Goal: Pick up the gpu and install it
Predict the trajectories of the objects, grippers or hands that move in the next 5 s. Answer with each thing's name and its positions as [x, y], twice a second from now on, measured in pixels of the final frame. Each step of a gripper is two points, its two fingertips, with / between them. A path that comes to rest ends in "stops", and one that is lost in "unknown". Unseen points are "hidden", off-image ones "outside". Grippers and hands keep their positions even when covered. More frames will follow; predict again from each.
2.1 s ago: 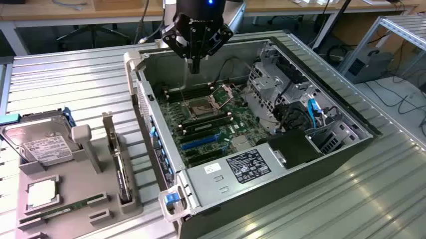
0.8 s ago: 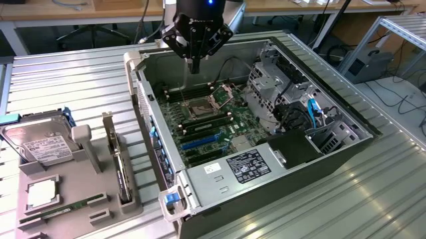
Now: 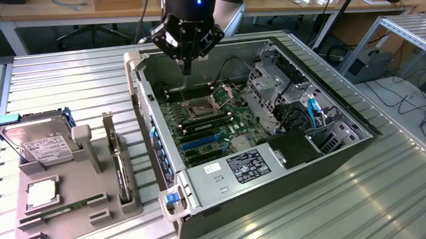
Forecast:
gripper: [186, 71]/[186, 71] [175, 73]/[175, 73] [164, 75]/[164, 75] [154, 76]/[153, 76] [143, 78]/[142, 78] [132, 80]/[131, 80] [118, 82]/[118, 82] [107, 84]/[107, 84] [99, 85]/[99, 85] [99, 85]/[99, 85] [100, 89]/[100, 89]

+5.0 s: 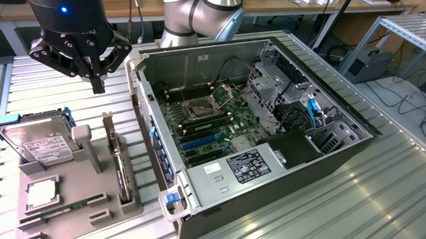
gripper: [100, 89]/[100, 89] [101, 94]/[101, 94] [103, 103]/[103, 103] [104, 107]/[103, 107] [105, 112]/[104, 112] [107, 120]/[106, 120] [108, 126]/[108, 126] [109, 130]/[108, 130] stops

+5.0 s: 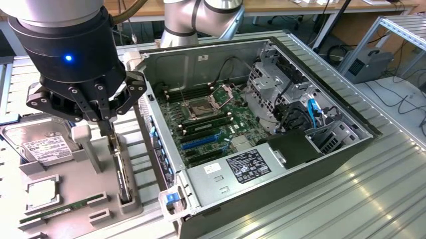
gripper: [109, 130]/[108, 130] [117, 128]/[99, 132] [120, 129]/[97, 134] [122, 133]/[99, 138] [123, 137]/[100, 142] [124, 142]/[102, 147] [125, 146]/[104, 150] [126, 149]/[106, 154] [127, 152]/[107, 157] [128, 156]/[108, 160] [129, 160]/[110, 164]

